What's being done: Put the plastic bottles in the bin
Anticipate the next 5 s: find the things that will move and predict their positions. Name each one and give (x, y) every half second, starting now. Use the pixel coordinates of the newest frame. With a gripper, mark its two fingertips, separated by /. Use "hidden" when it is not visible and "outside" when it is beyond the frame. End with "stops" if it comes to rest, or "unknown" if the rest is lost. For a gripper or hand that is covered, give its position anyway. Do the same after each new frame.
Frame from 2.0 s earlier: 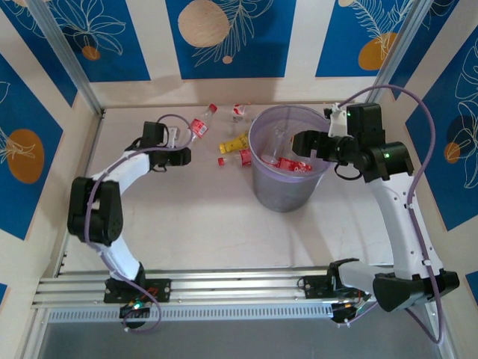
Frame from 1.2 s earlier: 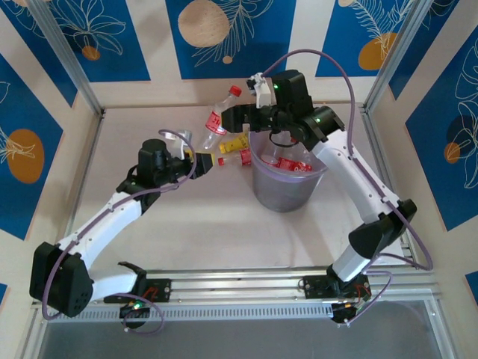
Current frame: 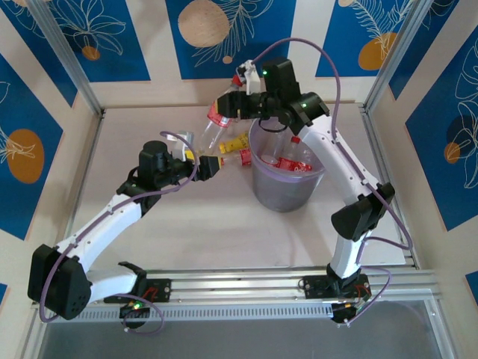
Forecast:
clear cola bottle with red label: (218, 117) (256, 92) (298, 118) (301, 146) (292, 155) (287, 159) (286, 159) stops
robot's left gripper: (200, 155)/(219, 159) (199, 160)/(219, 165) (207, 153)/(228, 158) (216, 150)/(234, 156) (218, 151)/(236, 158) (219, 155)/(237, 162) (220, 157)/(237, 163) (221, 160)/(236, 166) (225, 160)/(236, 165) (226, 164)/(236, 168) (228, 169)/(235, 172)
robot's right gripper: (218, 107)/(229, 106) (257, 76)/(270, 75) (308, 101)/(322, 103) (302, 136)/(315, 138) (290, 146)/(302, 147) (284, 152)/(296, 154) (277, 152)/(294, 154) (276, 152)/(297, 154) (288, 135)/(309, 138) (294, 133)/(314, 137) (296, 132)/(317, 136)

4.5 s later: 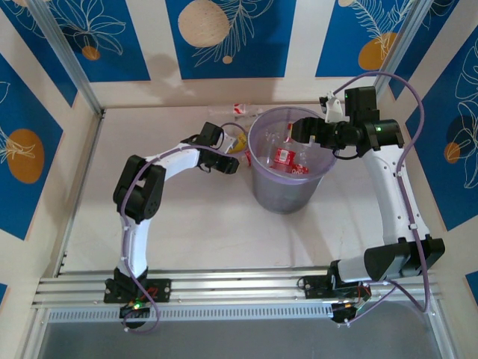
clear cola bottle with red label: (252, 156) (252, 153) (251, 149) (228, 137) (204, 124) (212, 123) (213, 122) (212, 122) (211, 121) (211, 121) (253, 121)
robot's left gripper: (227, 164)/(236, 168) (228, 169)/(235, 172) (226, 160)/(231, 163) (199, 152)/(206, 154) (188, 157)/(194, 156) (197, 160)/(202, 160) (199, 159)/(204, 159) (200, 159)/(204, 160) (200, 161)/(204, 162) (196, 159)/(211, 163) (195, 160)/(212, 165)
robot's right gripper: (294, 133)/(314, 137) (296, 132)/(317, 136) (299, 131)/(319, 135) (299, 128)/(319, 131) (259, 116)/(280, 114) (213, 116)/(233, 114) (207, 115)/(224, 115) (207, 114)/(220, 114) (204, 114)/(217, 115) (207, 110)/(217, 112) (242, 83)/(253, 84)

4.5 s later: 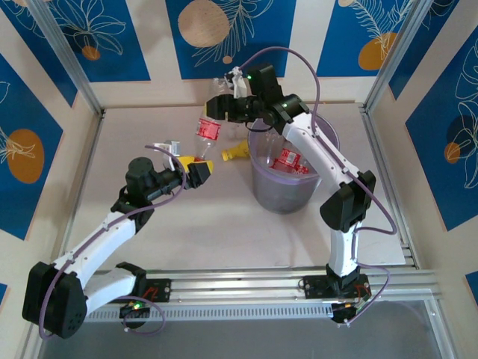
clear cola bottle with red label: (211, 121) (253, 121) (296, 121) (305, 143) (301, 154) (300, 159) (301, 161) stops
robot's left gripper: (196, 159)/(211, 163) (195, 160)/(212, 165) (200, 161)/(219, 162) (205, 159)/(225, 161) (210, 151)/(230, 155) (218, 149)/(237, 155) (224, 145)/(242, 152) (230, 152)/(245, 161) (230, 158)/(241, 165) (231, 160)/(238, 165) (227, 161)/(235, 166)
robot's right gripper: (206, 111)/(217, 112) (241, 84)/(252, 85) (303, 98)/(315, 100) (304, 134)/(317, 137) (295, 148)/(307, 150) (292, 148)/(310, 151) (297, 145)/(319, 149) (301, 140)/(322, 144) (303, 136)/(324, 141) stops

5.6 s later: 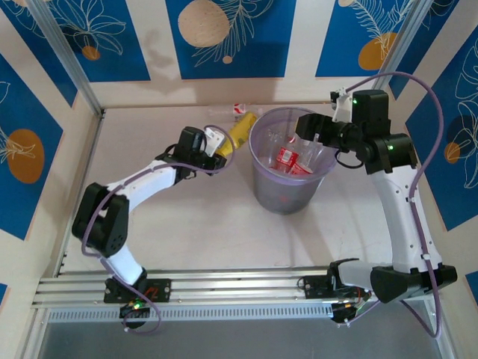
yellow bottle: (237, 135) (209, 128) (206, 129) (210, 128) (212, 126) (226, 115) (266, 107) (294, 123) (286, 146) (281, 155) (279, 154)
robot's left gripper: (215, 155)/(223, 160) (191, 154)/(202, 156) (197, 160)/(206, 161) (203, 159)/(210, 161) (204, 158)/(212, 160) (200, 160)/(219, 168) (198, 167)/(218, 172) (200, 172)/(221, 175) (201, 172)/(222, 175) stops
robot's right gripper: (299, 125)/(320, 130) (265, 118)/(285, 119) (207, 121)/(227, 118) (199, 121)/(216, 120) (202, 119)/(215, 119) (210, 98)/(223, 97) (275, 86)/(290, 87) (291, 117)/(306, 119) (277, 138)/(291, 139) (274, 144)/(288, 146) (270, 143)/(289, 144)

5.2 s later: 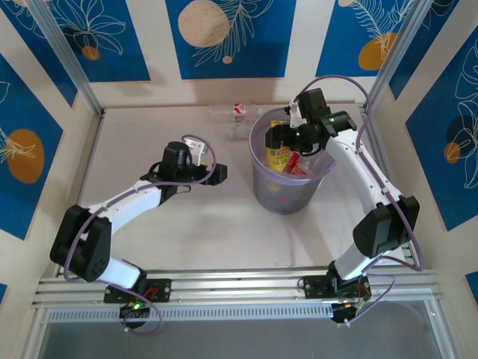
clear bottle with white cap: (248, 131) (248, 131) (248, 131) (249, 130) (249, 130) (249, 130) (248, 132) (246, 137) (243, 155) (242, 168) (243, 169)
robot's left gripper: (205, 165)/(225, 169) (213, 148)/(233, 155) (220, 135)/(238, 139) (224, 137)/(241, 135) (226, 133)/(240, 129) (229, 133)/(239, 129) (231, 135)/(237, 132) (226, 146)/(232, 143) (215, 154)/(220, 152) (195, 157)/(208, 155) (223, 165)/(239, 169)
robot's right gripper: (270, 143)/(290, 145) (273, 142)/(295, 143) (288, 134)/(310, 137) (295, 138)/(316, 142) (297, 137)/(318, 142) (298, 137)/(318, 142) (298, 137)/(319, 142) (299, 137)/(320, 141) (298, 137)/(319, 141) (293, 138)/(314, 141) (293, 137)/(314, 140)

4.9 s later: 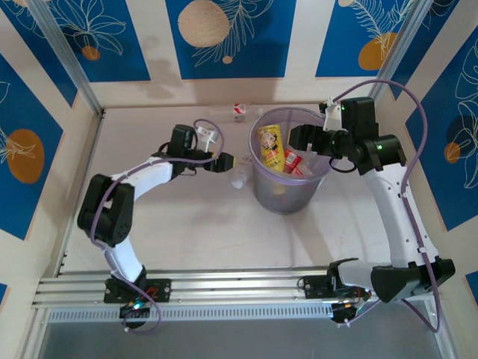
clear bottle with white cap: (243, 169) (241, 168) (240, 167) (240, 167) (239, 167) (239, 168) (238, 167) (229, 153) (220, 129) (224, 126) (229, 129)
robot's left gripper: (217, 157)/(234, 161) (231, 172)/(247, 175) (230, 172)/(246, 176) (228, 172)/(240, 174) (217, 163)/(227, 164) (224, 160)/(243, 162) (231, 172)/(244, 174) (221, 170)/(232, 171) (208, 149)/(220, 151) (218, 144)/(228, 148) (223, 145)/(232, 151)
robot's right gripper: (292, 138)/(313, 141) (293, 137)/(315, 140) (294, 137)/(316, 140) (289, 141)/(310, 144) (278, 139)/(299, 140) (278, 137)/(299, 137) (285, 135)/(306, 136) (279, 137)/(300, 137) (237, 127)/(260, 125) (220, 116)/(243, 117) (219, 108)/(235, 109)

